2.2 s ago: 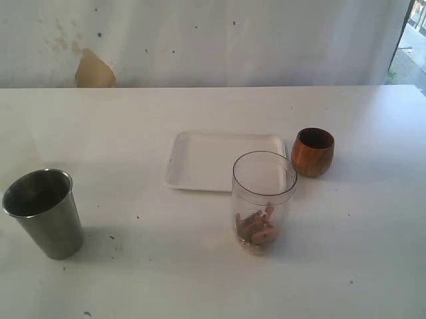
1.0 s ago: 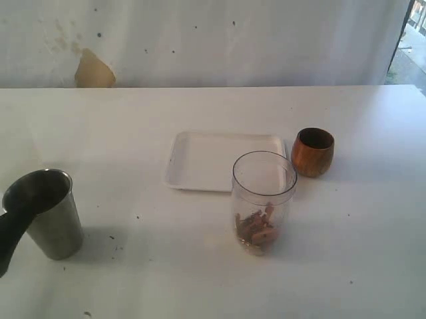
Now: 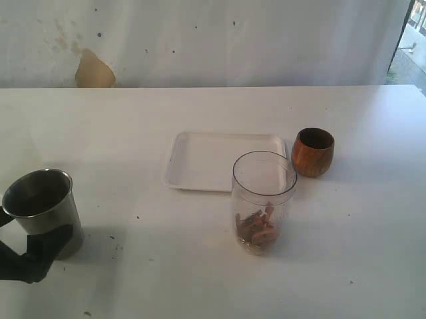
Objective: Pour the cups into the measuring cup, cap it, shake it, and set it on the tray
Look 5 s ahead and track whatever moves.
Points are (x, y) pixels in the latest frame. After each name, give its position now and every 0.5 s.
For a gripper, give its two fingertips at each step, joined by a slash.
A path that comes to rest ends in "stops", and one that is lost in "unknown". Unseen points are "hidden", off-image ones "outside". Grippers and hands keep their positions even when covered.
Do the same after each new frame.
stainless steel cup: (45, 213) (45, 213) (48, 208) (51, 205) (52, 204) (53, 203) (53, 203) (52, 202) (83, 174) (121, 138) (160, 102)
robot's left gripper: (15, 211)/(69, 230) (27, 204)/(79, 223) (40, 199)/(88, 217) (42, 198)/(90, 217) (43, 196)/(90, 215) (44, 190)/(91, 210) (44, 190)/(92, 210) (49, 191)/(89, 209) (57, 193)/(90, 208) (86, 132)/(114, 148) (161, 96)/(190, 120)

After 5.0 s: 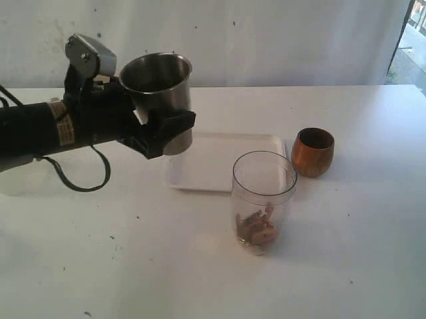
stainless steel cup: (160, 102) (186, 107) (212, 111) (228, 111) (236, 107) (244, 104) (247, 108) (250, 112) (252, 116) stops
robot's left gripper: (161, 96)/(190, 120) (211, 87)/(241, 113) (219, 106)/(243, 138) (231, 88)/(256, 120) (241, 89)/(260, 129) (243, 87)/(259, 130) (247, 84)/(259, 130) (256, 84)/(259, 134) (258, 85)/(257, 134) (260, 83)/(256, 132) (261, 80)/(257, 129)

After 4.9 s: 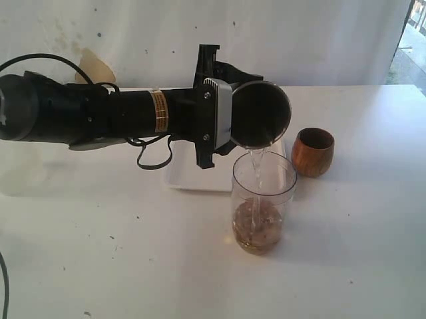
stainless steel cup: (253, 112) (253, 112) (251, 106) (207, 86) (150, 105) (98, 115) (94, 129) (101, 147) stops
robot's left gripper: (261, 80)/(257, 129) (261, 80)/(256, 129) (257, 79)/(260, 129) (204, 81)/(236, 99) (147, 98)/(179, 108) (90, 109)/(122, 118) (91, 119)/(122, 132) (99, 141)/(128, 154) (91, 139)/(131, 154) (77, 150)/(120, 166) (36, 174)/(88, 181)

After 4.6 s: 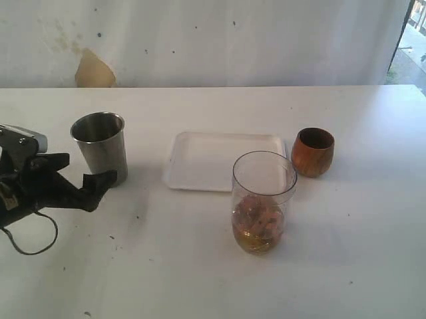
clear domed shaker lid: hidden hidden hidden hidden hidden hidden (9, 201) (71, 176) (173, 134) (242, 135) (264, 164)
robot's left gripper: (72, 156)/(116, 173) (12, 175)/(70, 178) outside outside outside outside outside (40, 150)/(69, 156) (150, 97)/(178, 106) (228, 116)/(258, 129) (245, 137)/(275, 153)

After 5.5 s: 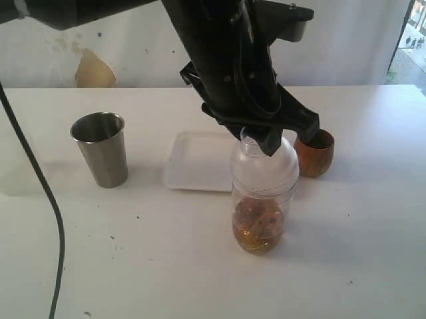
robot's left gripper: (246, 137)/(275, 153) (250, 133)/(280, 150) (256, 130)/(286, 145) (251, 132)/(282, 148) (246, 138)/(287, 160) (246, 137)/(287, 161) (248, 124)/(290, 147) (261, 105)/(263, 106) (150, 116)/(151, 116) outside outside

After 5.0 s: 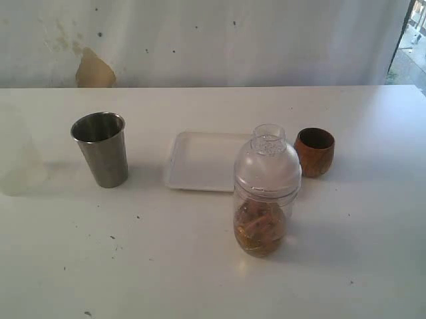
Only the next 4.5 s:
robot's right gripper: outside outside outside outside outside outside (318, 73)/(360, 72) (264, 143)/(301, 122) (247, 143)/(284, 125) (252, 145)/(279, 132)

